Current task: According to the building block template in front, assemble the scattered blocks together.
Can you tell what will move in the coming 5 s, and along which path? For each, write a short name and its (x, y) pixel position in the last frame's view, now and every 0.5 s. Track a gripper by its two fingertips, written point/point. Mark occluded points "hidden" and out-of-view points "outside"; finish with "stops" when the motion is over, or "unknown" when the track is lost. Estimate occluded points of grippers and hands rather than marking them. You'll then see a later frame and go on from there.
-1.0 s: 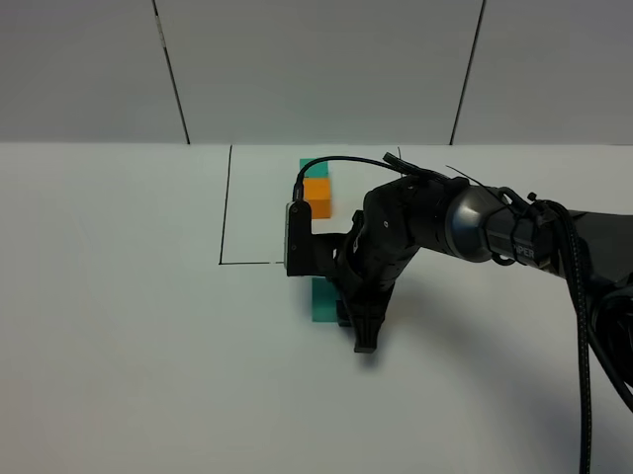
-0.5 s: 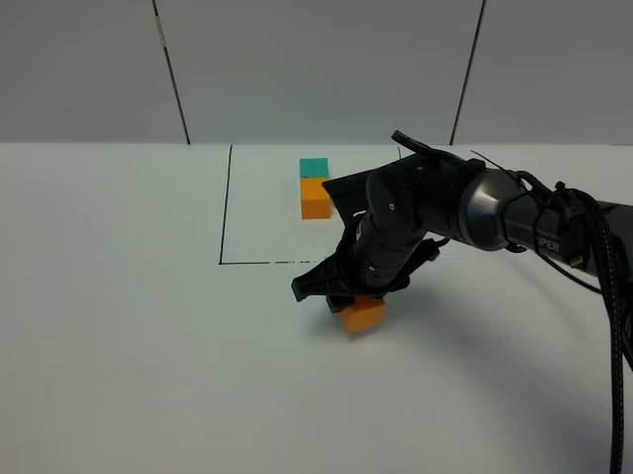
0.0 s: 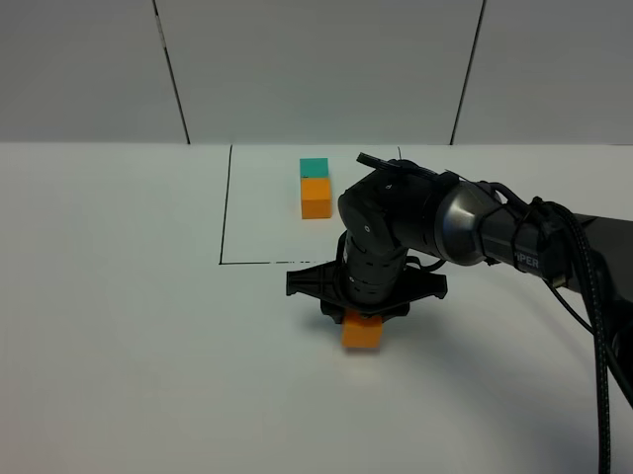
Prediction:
orange block: (362, 327) (351, 332) (341, 337) (336, 339) stops
black robot gripper: (340, 318)/(384, 317) (330, 325)/(373, 324) (319, 332)/(362, 330) (302, 332)/(361, 330) (281, 328)/(368, 324) (322, 247)/(421, 250) outside outside outside outside outside

